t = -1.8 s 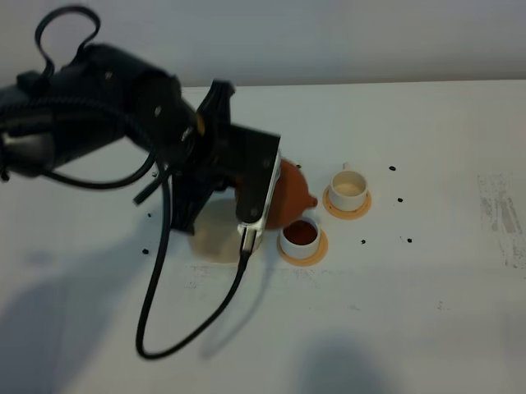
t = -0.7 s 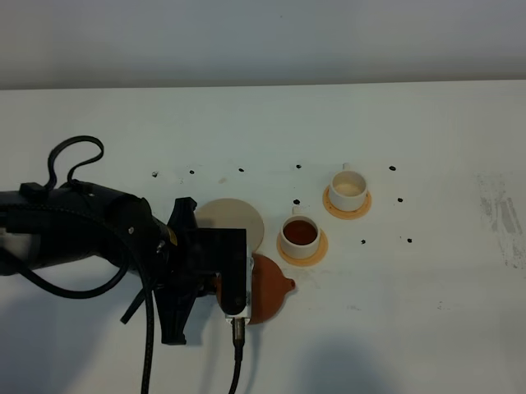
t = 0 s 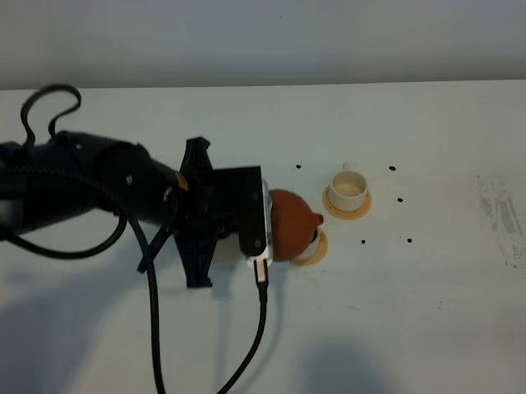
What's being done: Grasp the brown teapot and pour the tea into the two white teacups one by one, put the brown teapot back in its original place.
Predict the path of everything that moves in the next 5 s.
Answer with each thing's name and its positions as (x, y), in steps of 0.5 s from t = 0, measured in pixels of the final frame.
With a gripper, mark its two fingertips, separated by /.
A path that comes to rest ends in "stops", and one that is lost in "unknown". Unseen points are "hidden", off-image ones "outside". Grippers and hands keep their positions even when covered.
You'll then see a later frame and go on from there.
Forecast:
brown teapot: (279, 225) (296, 151) (307, 137) (307, 145) (309, 144) (314, 145) (317, 139) (319, 138) (321, 137) (325, 136) (328, 134)
black robot gripper: (239, 229)/(238, 220) (260, 155)/(259, 146) (273, 137)/(273, 128) (275, 139)/(277, 130) (279, 134)/(282, 126) (285, 132)/(289, 124) (289, 123)/(294, 116) (292, 121)/(297, 115) (295, 119)/(301, 114) (299, 117)/(305, 112) (303, 115)/(309, 111)

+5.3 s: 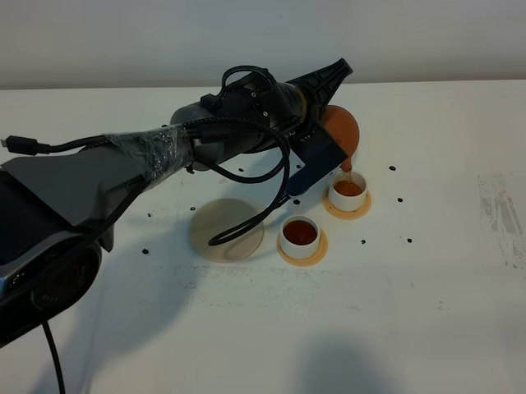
brown teapot: (330, 134) (332, 133) (331, 131) (331, 130) (331, 129) (332, 130) (332, 135) (325, 133) (310, 135) (287, 148) (281, 168)
black robot gripper: (305, 114)/(311, 110) (307, 113)/(314, 109) (307, 111)/(314, 107) (308, 110)/(314, 106) (308, 109)/(315, 105) (308, 110)/(315, 106) (306, 117)/(312, 112) (292, 125)/(295, 118) (277, 142)/(275, 135) (260, 169)/(253, 163) (255, 188)/(248, 183)

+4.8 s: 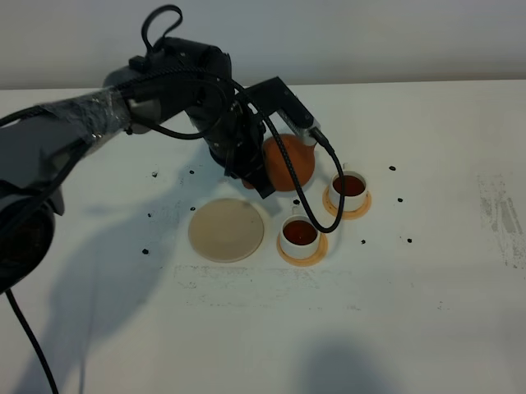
brown teapot: (284, 163) (278, 174) (278, 145) (248, 158) (231, 188) (221, 214) (223, 218) (225, 223) stops
black robot gripper: (258, 184)/(251, 178) (252, 193)/(245, 188) (251, 167)/(243, 161) (218, 182)/(211, 176) (202, 213)/(194, 207) (195, 239)/(186, 233) (198, 242)/(186, 235) (202, 244)/(184, 236) (198, 221)/(168, 213) (178, 204)/(166, 167) (79, 226)/(82, 199)

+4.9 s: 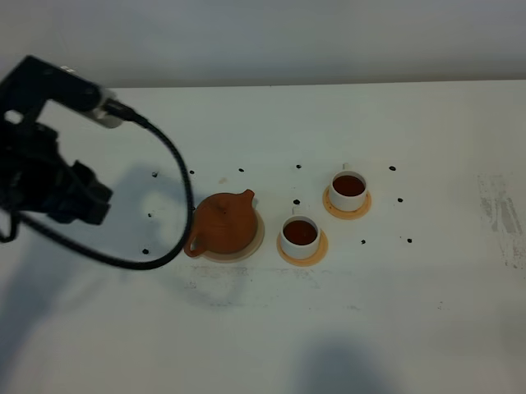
black robot gripper: (101, 220)/(104, 192) (9, 244)/(14, 222) outside outside outside outside outside outside outside outside outside

